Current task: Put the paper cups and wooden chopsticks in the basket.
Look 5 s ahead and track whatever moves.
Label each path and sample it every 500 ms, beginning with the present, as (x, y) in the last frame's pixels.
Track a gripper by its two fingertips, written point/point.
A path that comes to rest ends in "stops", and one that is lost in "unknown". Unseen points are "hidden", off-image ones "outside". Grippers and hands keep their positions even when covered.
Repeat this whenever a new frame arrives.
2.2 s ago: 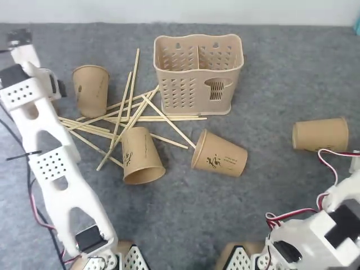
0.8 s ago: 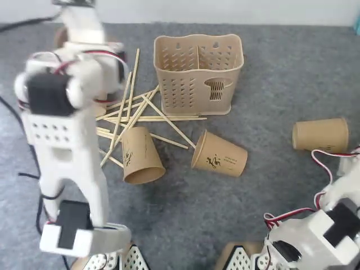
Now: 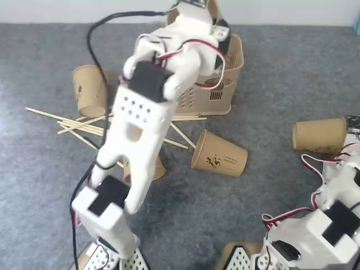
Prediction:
brown paper cup: (194, 29) (209, 47) (214, 56) (218, 63) stops
brown paper cup: (321, 136) (321, 136) (321, 136) (321, 136) (321, 136) (318, 134) (305, 125) (290, 115) (276, 104) (268, 96) (268, 96)
left gripper: (201, 42)/(196, 39) (217, 57)/(207, 53) (207, 38)/(181, 42) (192, 31)/(151, 41) (150, 65)/(107, 76) (105, 91)/(72, 101) (99, 97)/(71, 105) (98, 98)/(71, 106) (92, 102)/(66, 110) (94, 112)/(71, 118) (96, 125)/(74, 132)
right gripper: outside outside outside outside outside outside (325, 127)/(332, 132) (306, 115)/(312, 118) (286, 101)/(291, 102) (278, 93)/(284, 94) (281, 95)/(287, 96)

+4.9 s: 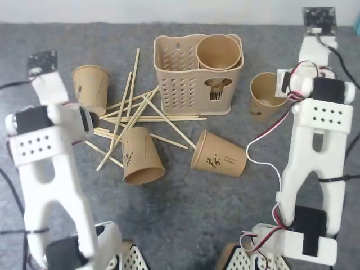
brown paper cup: (268, 96) (268, 96) (274, 80) (280, 64) (275, 46) (230, 24) (222, 45) (225, 50) (219, 57) stops
left gripper: (98, 121)/(74, 128) (90, 141)/(72, 148) (88, 142)/(72, 149) (87, 143)/(73, 150) (85, 144)/(73, 151) (85, 145)/(74, 151) (85, 145)/(74, 151) (85, 145)/(74, 151) (86, 145)/(74, 151) (90, 147)/(79, 151) (113, 163)/(104, 150)
right gripper: (281, 94)/(287, 96) (281, 97)/(286, 99) (288, 83)/(294, 85) (295, 69)/(301, 70) (292, 54)/(299, 56) (252, 37)/(258, 39) (241, 51)/(247, 52) (246, 54)/(255, 56) (259, 67)/(272, 68) (278, 117)/(292, 118) (289, 144)/(300, 145)

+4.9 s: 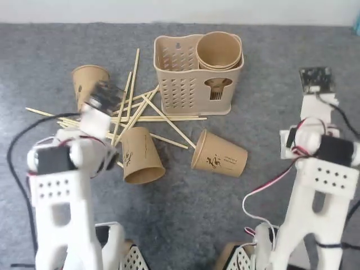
brown paper cup: (141, 156) (141, 156) (140, 155) (147, 152) (143, 153) (142, 152) (143, 145) (143, 138) (162, 105) (195, 53) (215, 28)
left gripper: (107, 159)/(97, 147) (137, 180)/(135, 159) (137, 170)/(134, 146) (134, 153)/(125, 129) (140, 170)/(137, 152) (143, 167)/(142, 153) (135, 150)/(132, 141) (128, 133)/(123, 129) (142, 96)/(136, 95) (172, 47)/(165, 46) (196, 26)/(189, 26)
right gripper: (288, 142)/(299, 143) (295, 151)/(305, 153) (301, 156)/(312, 159) (299, 160)/(309, 163) (295, 165)/(305, 168) (295, 165)/(305, 168) (293, 167)/(303, 170) (291, 170)/(301, 172) (289, 172)/(299, 174) (286, 174)/(296, 176) (285, 175)/(295, 177)

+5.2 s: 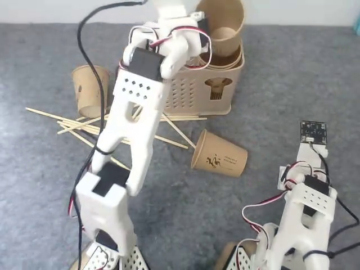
brown paper cup: (219, 26) (210, 35) (216, 42) (218, 46) (219, 46) (219, 49) (219, 54) stops
left gripper: (204, 26)/(197, 26) (193, 35)/(186, 35) (201, 40)/(188, 43) (209, 35)/(186, 43) (208, 40)/(198, 43) (230, 44)/(220, 43) (225, 43)/(215, 43) (209, 71)/(196, 70) (207, 121)/(188, 120) (213, 149)/(191, 146) (214, 155)/(197, 151)

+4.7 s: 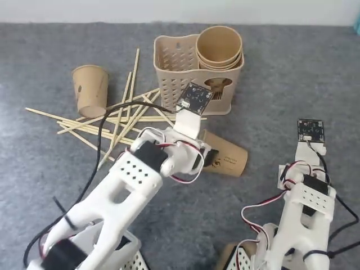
brown paper cup: (219, 154) (218, 152) (209, 134) (211, 117) (204, 80) (194, 37) (191, 21) (193, 23) (195, 25) (206, 36) (219, 49)
left gripper: (217, 154)/(195, 151) (211, 155)/(199, 151) (206, 149)/(199, 144) (201, 137)/(196, 133) (190, 103)/(184, 98) (176, 63)/(171, 58) (174, 48)/(168, 42) (178, 48)/(174, 42) (183, 50)/(178, 43) (185, 52)/(175, 39) (160, 51)/(142, 36)

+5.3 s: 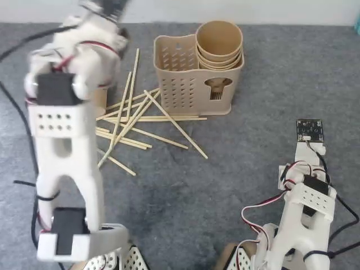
brown paper cup: (91, 91) (91, 91) (91, 91) (90, 91) (85, 95) (77, 100) (69, 106) (58, 108) (48, 111) (41, 116) (36, 118)
left gripper: (124, 47)/(105, 44) (101, 56)/(83, 58) (96, 69)/(78, 68) (100, 80)/(84, 74) (100, 87)/(87, 80) (99, 92)/(87, 86) (97, 98)/(88, 92) (86, 103)/(77, 97) (70, 108)/(62, 102) (51, 112)/(44, 109) (39, 115)/(33, 113)

